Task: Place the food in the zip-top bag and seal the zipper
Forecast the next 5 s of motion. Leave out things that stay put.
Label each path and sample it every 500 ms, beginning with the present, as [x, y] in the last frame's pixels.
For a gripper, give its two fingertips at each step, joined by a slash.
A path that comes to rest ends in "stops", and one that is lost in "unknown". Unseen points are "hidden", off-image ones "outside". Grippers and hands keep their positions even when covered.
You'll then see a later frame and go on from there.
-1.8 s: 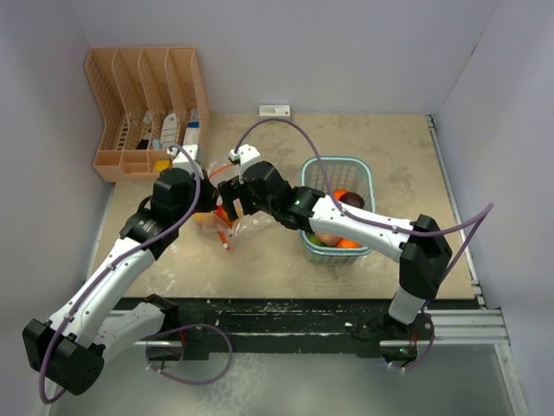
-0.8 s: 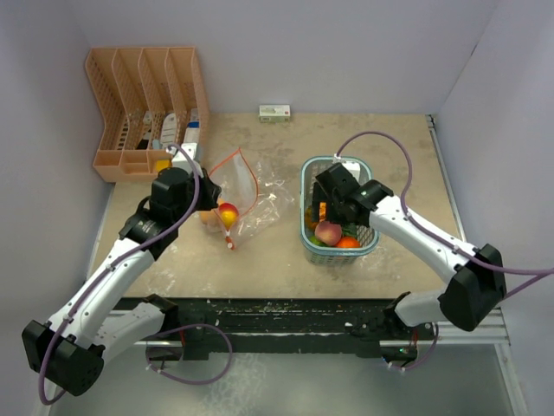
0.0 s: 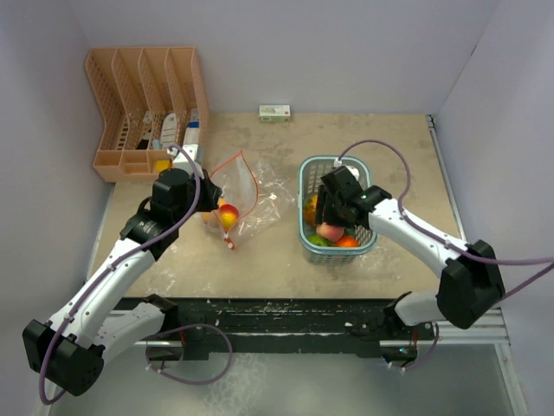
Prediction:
pink peach: [330, 229] [326, 203] [287, 198] [247, 192] [233, 190] [229, 190] [228, 190] [229, 191] [230, 192] stops
robot's right gripper: [317, 220]/[336, 222] [308, 188]/[327, 189] [240, 178]/[256, 174] [223, 178]/[241, 177] [220, 169]/[249, 168] [240, 171]/[271, 170] [313, 220]/[346, 222] [325, 243]/[357, 245] [322, 242]/[352, 244] [329, 238]/[361, 238] [335, 253]/[359, 253]

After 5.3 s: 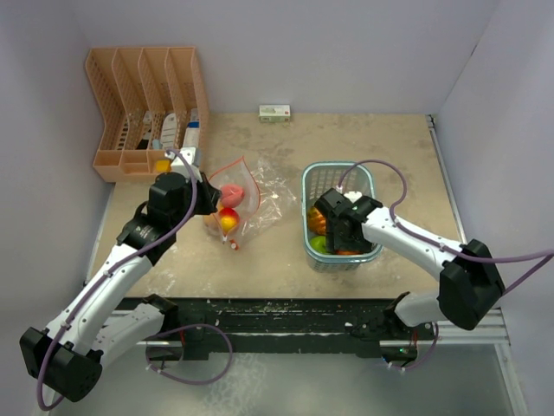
light blue plastic basket: [340, 215] [336, 213] [337, 214] [340, 217] [334, 218] [328, 218] [328, 218] [328, 218] [325, 218] [332, 197] [335, 188]
green apple: [320, 245] [315, 243] [317, 245] [319, 247] [313, 248] [307, 248] [307, 247] [307, 247] [301, 246] [309, 220] [311, 209]
orange persimmon with green leaves: [347, 251] [341, 249] [342, 251] [345, 254] [338, 256] [332, 257] [332, 257] [332, 257] [325, 256] [325, 231] [325, 221]
small toy pineapple: [326, 224] [324, 220] [325, 220] [326, 222] [322, 223] [319, 224] [319, 224] [319, 224] [320, 228] [328, 208] [332, 198]
robot's right gripper: [335, 253]/[359, 253] [331, 222]/[341, 223] [326, 210]/[344, 211] [327, 251]/[359, 254] [335, 255]/[335, 255] [325, 219]/[337, 220] [330, 223]/[355, 225] [310, 246]/[333, 240] [297, 259]/[319, 251] [299, 215]/[320, 218] [306, 195]/[331, 197]

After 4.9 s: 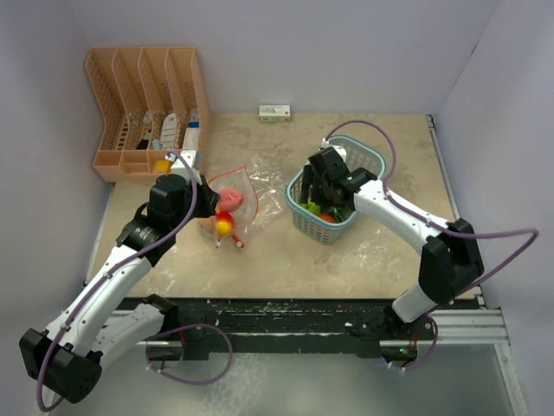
light blue plastic basket: [335, 188] [334, 190] [334, 193] [342, 202] [341, 202] [338, 203] [334, 204] stops
green apple: [312, 209] [308, 208] [307, 209] [313, 212] [314, 213] [309, 215] [305, 217] [303, 219] [304, 220] stops
orange persimmon with green leaves: [325, 220] [325, 222] [325, 225] [323, 231] [320, 231] [320, 233] [320, 234] [321, 228] [318, 205] [302, 205] [327, 230]
small toy pineapple: [332, 198] hidden hidden [339, 209] [338, 210] [334, 210] [332, 210] stops
robot's left gripper: [218, 195]/[218, 195] [218, 194]/[218, 194] [217, 194]/[217, 194] [216, 193]/[216, 193] [216, 193]/[216, 193] [216, 193]/[216, 193] [216, 193]/[216, 193] [216, 194]/[216, 194] [219, 193]/[219, 193] [229, 188]/[229, 188] [234, 189]/[234, 189]
robot's right gripper: [305, 199]/[329, 201] [311, 212]/[337, 212] [311, 224]/[332, 224] [320, 221]/[320, 221] [312, 213]/[337, 213] [306, 234]/[333, 232] [307, 233]/[320, 232] [311, 216]/[327, 215] [315, 198]/[332, 197] [296, 166]/[302, 165] [287, 175]/[299, 175]

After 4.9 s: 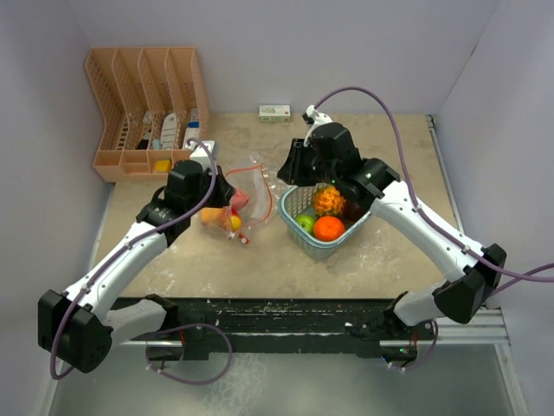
light blue plastic basket: [332, 206] [332, 206] [332, 206] [338, 207] [340, 211] [341, 214] stops
dark red apple: [357, 207] [355, 212] hidden hidden hidden [362, 218] [364, 219] [359, 218] [322, 201] [281, 186] [249, 195]
green apple: [304, 224] [302, 221] [304, 222] [309, 226] [311, 230] [314, 233] stops
orange persimmon with green leaves: [328, 229] [320, 234] [321, 235] [331, 243] [333, 245] [336, 247] stops
small toy pineapple: [329, 207] [329, 209] [330, 211] hidden hidden [334, 218] stops
red and yellow mango: [232, 220] [235, 218] [236, 218] [235, 218] [235, 218] [235, 218] [234, 219] [234, 220] [234, 221] [234, 222] [243, 216]
yellow-orange fruit: [212, 216] [216, 216] [218, 217] [218, 217] [218, 217] [217, 217] [217, 217] [216, 218] [216, 218] [216, 218] [228, 213]
small orange marker with white tip: [241, 237] [248, 235] [252, 233] stops
robot's right gripper: [279, 173]/[287, 172] [316, 207]/[347, 209] [310, 228]/[338, 225] [316, 242]/[331, 240] [322, 223]/[322, 223] [328, 216]/[358, 214] [345, 204]/[375, 205] [359, 208]/[374, 209] [345, 177]/[364, 180] [269, 170]/[286, 167] [239, 177]/[255, 175]

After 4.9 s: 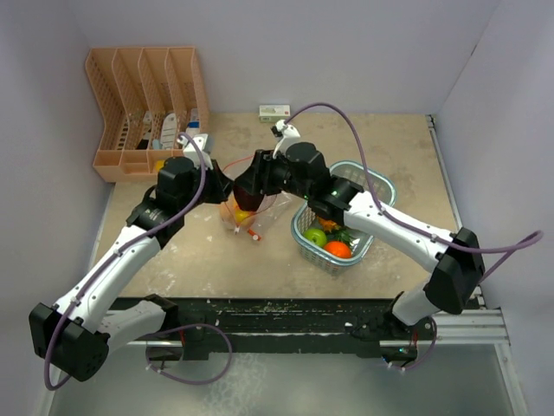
light blue plastic basket: [342, 216] [342, 216] [342, 216] [342, 216] [342, 217] [341, 224] [341, 229] [341, 229] [338, 225] [335, 219] [335, 218]
dark red apple: [248, 195] [252, 195] [262, 203] [259, 203] [258, 203] [256, 206] [255, 209] stops
green apple: [314, 237] [314, 237] [314, 237] [314, 237] [314, 238] [313, 248] [313, 255] [313, 255] [313, 248] [309, 239] [310, 225]
orange persimmon with green leaves: [337, 250] [337, 250] [337, 250] [337, 250] [337, 252] [337, 262] [337, 269] [337, 269] [333, 264] [330, 257] [323, 251]
small toy pineapple: [335, 219] [335, 219] [335, 219] [335, 219] [335, 220] [333, 229] [332, 235] [333, 236] [332, 232] [329, 225] [330, 225]
round orange: hidden hidden hidden hidden hidden hidden [362, 233] [362, 233] [361, 234] hidden [355, 217]
red and yellow mango: [243, 216] [243, 217] [244, 219] [241, 221] [239, 221] [237, 224] [235, 225] stops
yellow-orange fruit: [229, 211] [221, 221] [228, 220] [224, 222] [223, 222] [220, 223] [218, 224] stops
robot's left gripper: [235, 182]/[235, 182] [237, 185]/[237, 185] [240, 189]/[240, 189] [238, 192]/[238, 192] [233, 191]/[233, 191] stops
robot's right gripper: [239, 179]/[254, 176] [241, 172]/[271, 170] [249, 175]/[281, 170] [316, 210]/[350, 213] [322, 240]/[352, 242] [329, 253]/[350, 252] [335, 247]/[339, 247] [311, 238]/[330, 236] [303, 251]/[327, 246] [301, 246]/[311, 245] [307, 231]/[323, 229]

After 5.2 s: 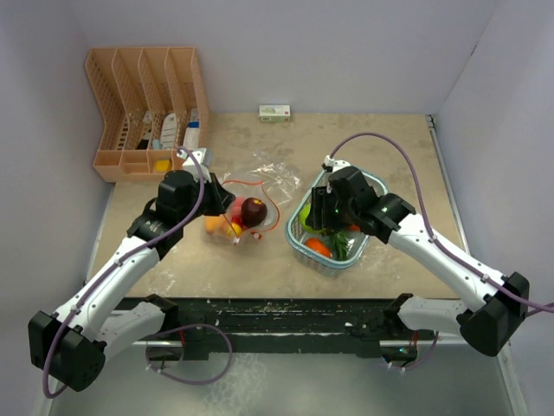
clear zip-top bag: [250, 200] [249, 200] [250, 200] [246, 201] [250, 200] [251, 200] [252, 198] [253, 195] [253, 188] [250, 179] [248, 179]
dark red apple: [254, 211] [254, 211] [255, 210] [251, 205] [254, 206] [259, 211] [259, 207] [259, 202] [256, 193] [249, 180] [247, 179]
green apple: [313, 218] [294, 193] [265, 196] [248, 189] [244, 187] [245, 189] [246, 186] [248, 182] [247, 174] [242, 163] [241, 163]
red and yellow mango: [233, 227] [233, 227] [235, 224] [235, 223] [240, 224] [240, 224] [243, 223] [246, 222] [248, 217] [245, 207] [241, 205]
yellow-orange fruit: [215, 224] [214, 222] [217, 221] [213, 223] [223, 223] [225, 223] [229, 223] [234, 223] [239, 217] hidden hidden
small orange marker with white tip: [255, 233] [255, 233] [255, 233] [255, 233] [255, 233] [256, 233] [258, 232] [260, 231] [264, 224] [269, 212] [269, 212]
robot's left gripper: [234, 196]/[234, 196] [235, 195]/[235, 195] [236, 192]/[236, 192] [237, 189]/[237, 189] [240, 188]/[240, 188] [238, 189]/[238, 189] [236, 190]/[236, 190] [231, 192]/[246, 195] [208, 194]/[233, 209] [216, 214]/[237, 226] [212, 211]/[231, 214]
robot's right gripper: [310, 221]/[326, 218] [300, 196]/[316, 192] [248, 210]/[261, 203] [245, 196]/[261, 191] [229, 211]/[256, 198] [260, 200]/[287, 191] [269, 206]/[290, 199] [263, 190]/[263, 190] [263, 167]/[263, 167] [248, 156]/[248, 156] [247, 156]/[247, 156]

